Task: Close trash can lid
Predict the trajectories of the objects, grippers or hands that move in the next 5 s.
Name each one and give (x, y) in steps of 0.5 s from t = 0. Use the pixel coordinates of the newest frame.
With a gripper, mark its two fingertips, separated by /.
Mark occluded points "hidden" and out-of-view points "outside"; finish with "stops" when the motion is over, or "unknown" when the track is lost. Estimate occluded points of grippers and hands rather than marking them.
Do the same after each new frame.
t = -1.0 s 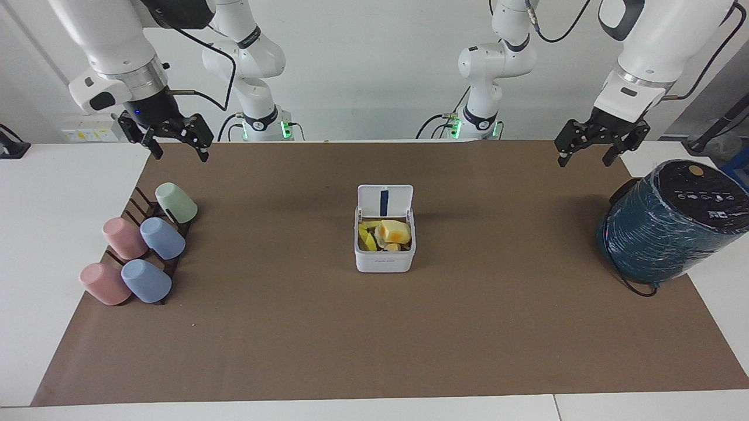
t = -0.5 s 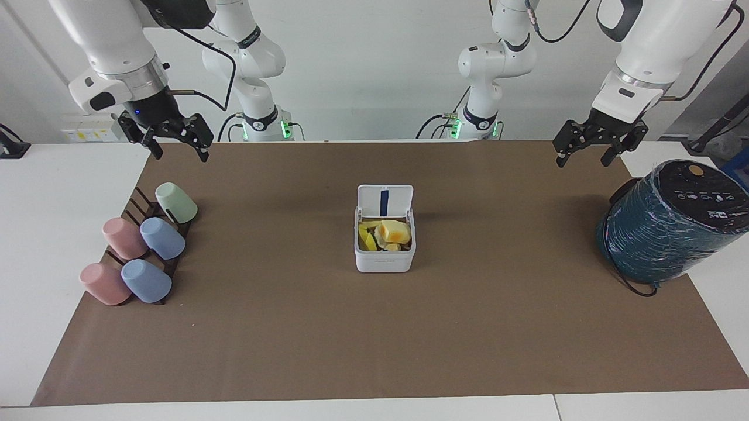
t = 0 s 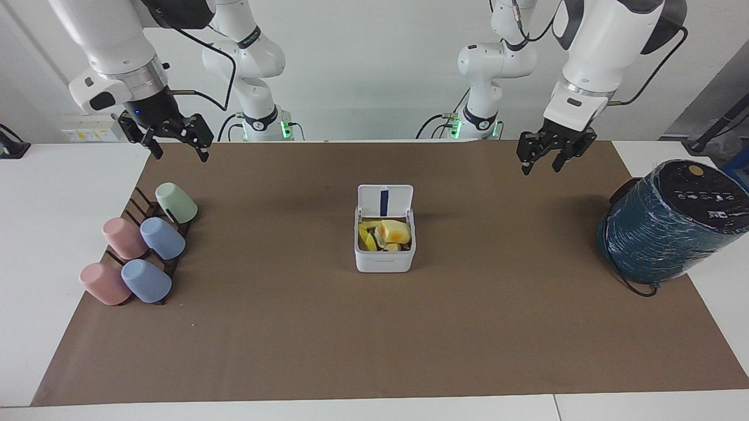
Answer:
white trash can lid: (385, 201) (385, 201) (385, 201) (385, 201) (385, 202) (384, 213) (384, 223) stops
robot's left gripper: (528, 171)/(559, 168) (479, 171)/(489, 168) (433, 164)/(434, 164) (398, 167)/(399, 167) (384, 192)/(385, 192) (387, 215)/(388, 215) (386, 231)/(386, 231) (389, 244)/(389, 243) (388, 245)/(388, 244) (430, 242)/(432, 241) (500, 220)/(504, 220)

